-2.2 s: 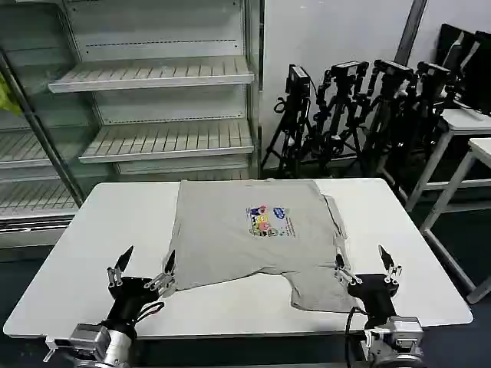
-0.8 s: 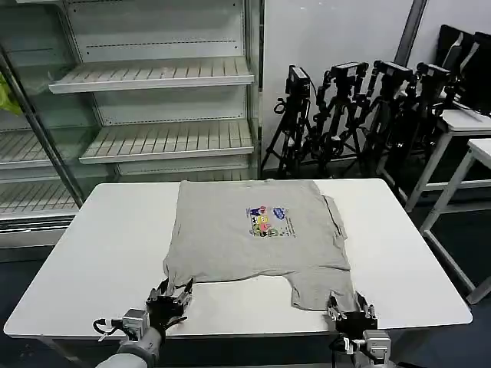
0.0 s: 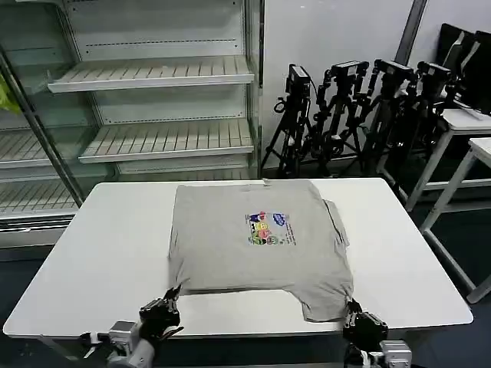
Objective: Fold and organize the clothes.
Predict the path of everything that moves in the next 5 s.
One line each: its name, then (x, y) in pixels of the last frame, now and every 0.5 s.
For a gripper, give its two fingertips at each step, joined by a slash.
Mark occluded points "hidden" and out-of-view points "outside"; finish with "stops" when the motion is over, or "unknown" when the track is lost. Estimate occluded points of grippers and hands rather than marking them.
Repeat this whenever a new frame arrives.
gray printed T-shirt: (261, 242) (259, 235) (257, 230) (256, 228) (255, 227) (255, 227) (255, 228) (255, 230) (257, 251) (257, 261) (257, 261)
robot's left gripper: (176, 287)/(176, 287) (160, 266)/(161, 266) (182, 249)/(183, 249) (190, 234)/(190, 234) (173, 229)/(199, 233) (166, 235)/(192, 237) (173, 251)/(173, 251) (173, 260)/(173, 260) (149, 281)/(177, 281) (118, 283)/(150, 283) (138, 242)/(167, 242)
robot's right gripper: (354, 282)/(354, 282) (361, 243)/(361, 243) (343, 219)/(343, 219) (329, 216)/(329, 216) (311, 225)/(337, 221) (321, 232)/(348, 230) (332, 248)/(332, 248) (334, 256)/(334, 256) (329, 279)/(359, 276) (339, 255)/(372, 251) (323, 211)/(351, 208)

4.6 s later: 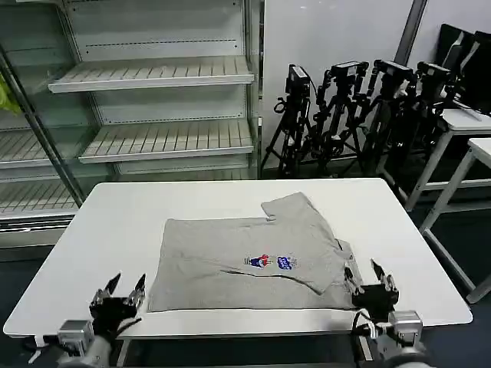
gray printed T-shirt: (257, 261) (257, 261) (257, 261) (257, 260) (257, 259) (258, 258) (257, 255) (256, 254) (256, 265) (256, 273) (256, 273)
robot's left gripper: (116, 274)/(149, 274) (145, 235)/(172, 236) (167, 219)/(191, 221) (176, 222)/(177, 222) (178, 230)/(178, 230) (181, 229)/(181, 229) (175, 216)/(175, 216) (166, 212)/(166, 212) (169, 237)/(170, 237) (160, 258)/(185, 263) (146, 266)/(173, 265)
robot's right gripper: (338, 245)/(370, 242) (319, 205)/(346, 202) (307, 191)/(329, 188) (309, 197)/(311, 197) (304, 205)/(304, 205) (300, 201)/(300, 201) (305, 176)/(305, 176) (319, 182)/(319, 182) (328, 217)/(328, 217) (321, 245)/(346, 244) (332, 249)/(361, 248)

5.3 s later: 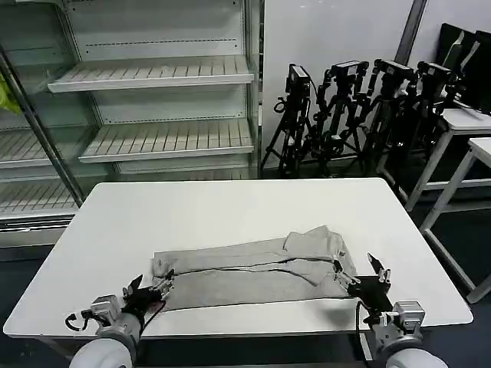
gray printed T-shirt: (256, 273) (256, 273) (250, 273) (214, 272) (185, 270) (221, 268) (228, 268) stops
robot's left gripper: (148, 276)/(171, 271) (173, 277)/(173, 277) (169, 275)/(170, 275) (118, 264)/(118, 264) (112, 237)/(112, 237) (210, 236)/(210, 236) (247, 249)/(261, 235) (225, 240)/(240, 228) (169, 257)/(186, 247) (171, 272)/(189, 263) (195, 270)/(202, 268)
robot's right gripper: (334, 251)/(365, 250) (338, 252)/(369, 251) (340, 250)/(372, 250) (343, 248)/(375, 249) (341, 253)/(372, 254) (341, 254)/(372, 255) (341, 253)/(372, 254) (336, 251)/(366, 252) (332, 254)/(363, 254) (338, 256)/(369, 256) (340, 256)/(371, 257)

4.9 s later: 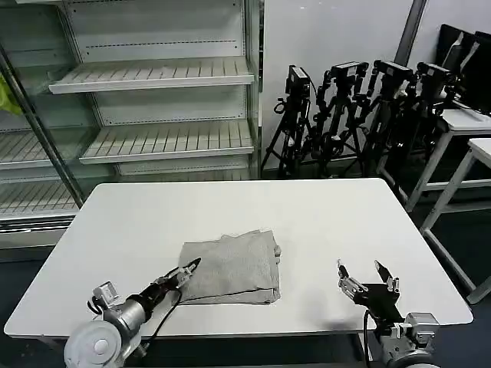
gray printed T-shirt: (229, 269) (229, 269) (229, 269) (176, 267) (112, 245) (160, 247) (222, 243) (259, 244) (267, 245) stops
robot's left gripper: (185, 273)/(202, 265) (202, 270)/(203, 270) (200, 268)/(201, 267) (151, 257)/(151, 256) (91, 226)/(92, 226) (178, 239)/(179, 240) (255, 241)/(272, 244) (279, 219)/(301, 218) (256, 203)/(278, 202) (189, 218)/(219, 221) (164, 243)/(198, 247)
robot's right gripper: (339, 256)/(371, 256) (342, 257)/(374, 257) (342, 255)/(374, 256) (337, 252)/(369, 251) (328, 243)/(358, 242) (329, 249)/(361, 248) (338, 255)/(370, 255) (338, 254)/(370, 254) (336, 245)/(369, 244) (334, 242)/(368, 239) (331, 241)/(365, 239)

